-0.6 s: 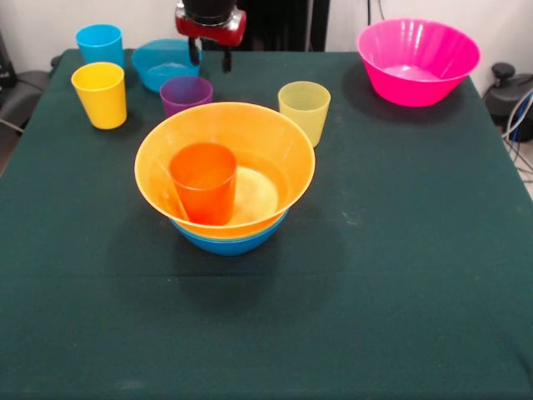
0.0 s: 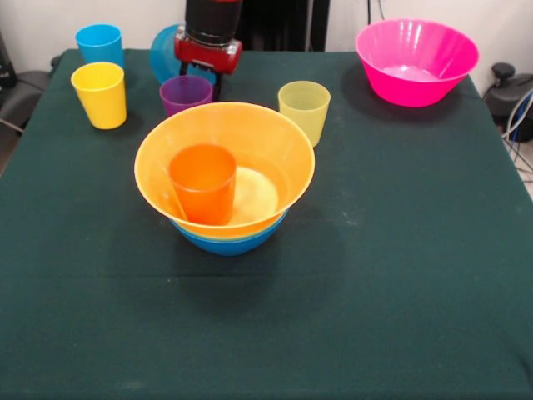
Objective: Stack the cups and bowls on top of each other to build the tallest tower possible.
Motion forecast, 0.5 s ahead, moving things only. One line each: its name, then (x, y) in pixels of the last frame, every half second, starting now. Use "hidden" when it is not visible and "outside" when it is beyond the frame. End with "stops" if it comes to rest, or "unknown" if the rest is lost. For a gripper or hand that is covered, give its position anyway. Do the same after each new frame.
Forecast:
translucent blue bowl: (184, 56) (201, 47)

